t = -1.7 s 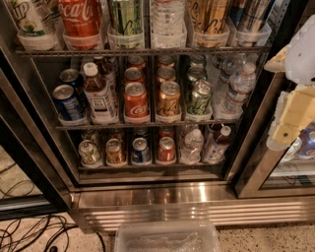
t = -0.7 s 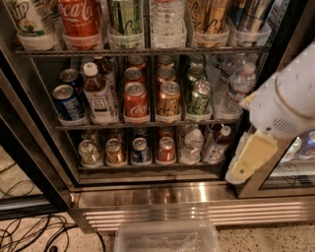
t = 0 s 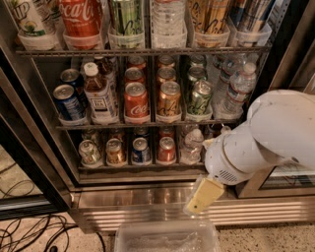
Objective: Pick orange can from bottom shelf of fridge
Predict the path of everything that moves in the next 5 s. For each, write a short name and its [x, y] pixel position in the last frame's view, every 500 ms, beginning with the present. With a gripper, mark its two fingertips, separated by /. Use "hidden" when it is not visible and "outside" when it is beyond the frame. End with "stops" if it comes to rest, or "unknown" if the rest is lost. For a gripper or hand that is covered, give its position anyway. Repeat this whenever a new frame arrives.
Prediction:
robot gripper: [188, 213]/[203, 143] [178, 222]/[198, 154] [165, 223]/[188, 159] [150, 222]/[176, 162] [136, 220]/[163, 165] [129, 223]/[158, 168] [123, 226]/[153, 170] [105, 224]/[139, 171] [94, 219]/[133, 171] [87, 213]/[133, 170] [89, 200]/[139, 167]

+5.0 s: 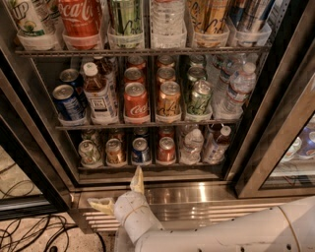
robot gripper: [89, 200]/[139, 167] [93, 198]/[143, 166] [95, 191]/[140, 164] [97, 183]/[134, 161] [95, 177]/[128, 158] [94, 172]/[128, 156] [96, 168]/[127, 154] [99, 163]/[127, 153] [100, 160]/[127, 151] [100, 157]/[127, 149] [100, 155]/[127, 148]

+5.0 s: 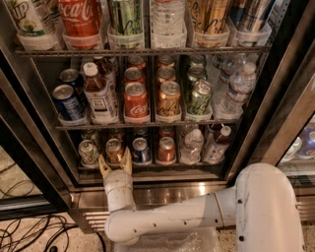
orange can: [115, 152] [115, 152] [115, 152] [116, 152] [116, 152] [116, 152] [116, 152] [114, 150] [113, 150] [120, 152] [132, 152]
robot gripper: [100, 155]/[127, 148] [102, 152]/[129, 146] [102, 150]/[129, 144] [104, 149]/[128, 144] [104, 149]/[127, 145] [104, 149]/[127, 145] [104, 149]/[127, 145] [102, 147]/[125, 143] [100, 147]/[123, 142] [106, 149]/[130, 143] [118, 149]/[143, 142]

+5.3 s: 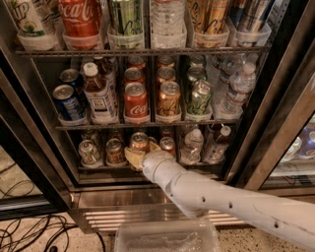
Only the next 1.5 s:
robot gripper: [125, 149]/[150, 142] [132, 148]/[156, 142] [129, 154]/[153, 145] [125, 158]/[149, 148]

